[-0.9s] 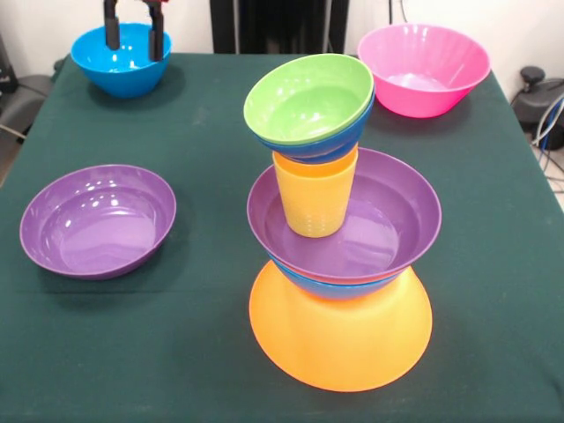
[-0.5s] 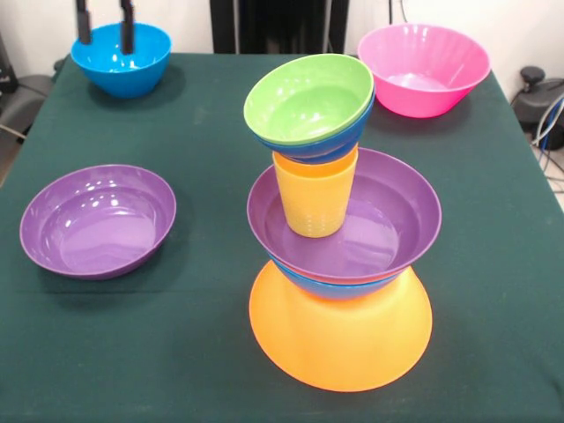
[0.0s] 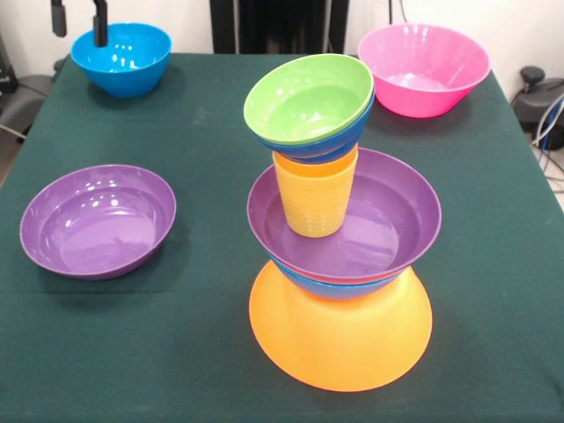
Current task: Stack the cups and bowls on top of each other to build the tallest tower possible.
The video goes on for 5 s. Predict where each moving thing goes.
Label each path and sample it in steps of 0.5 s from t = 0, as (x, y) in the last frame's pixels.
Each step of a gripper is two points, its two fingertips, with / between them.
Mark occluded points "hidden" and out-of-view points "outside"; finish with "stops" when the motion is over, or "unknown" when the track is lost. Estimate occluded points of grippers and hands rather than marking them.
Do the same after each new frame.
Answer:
blue bowl: (122, 59) (122, 59) (122, 59) (122, 59) (122, 59) (122, 59) (129, 58) (135, 58) stops
robot gripper: (61, 36)/(100, 46) (84, 38)/(122, 47) (106, 48)/(144, 56) (126, 54)/(162, 60) (140, 48)/(174, 53) (155, 44)/(187, 50) (165, 46)/(196, 52) (161, 40)/(192, 47) (155, 35)/(185, 43) (153, 39)/(185, 46) (156, 42)/(187, 48)

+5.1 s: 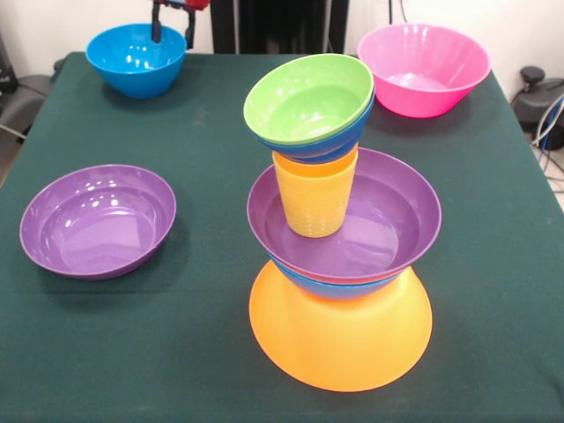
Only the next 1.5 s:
robot gripper: (156, 42)/(188, 48) (156, 44)/(188, 50) (161, 51)/(191, 56) (182, 57)/(193, 60)

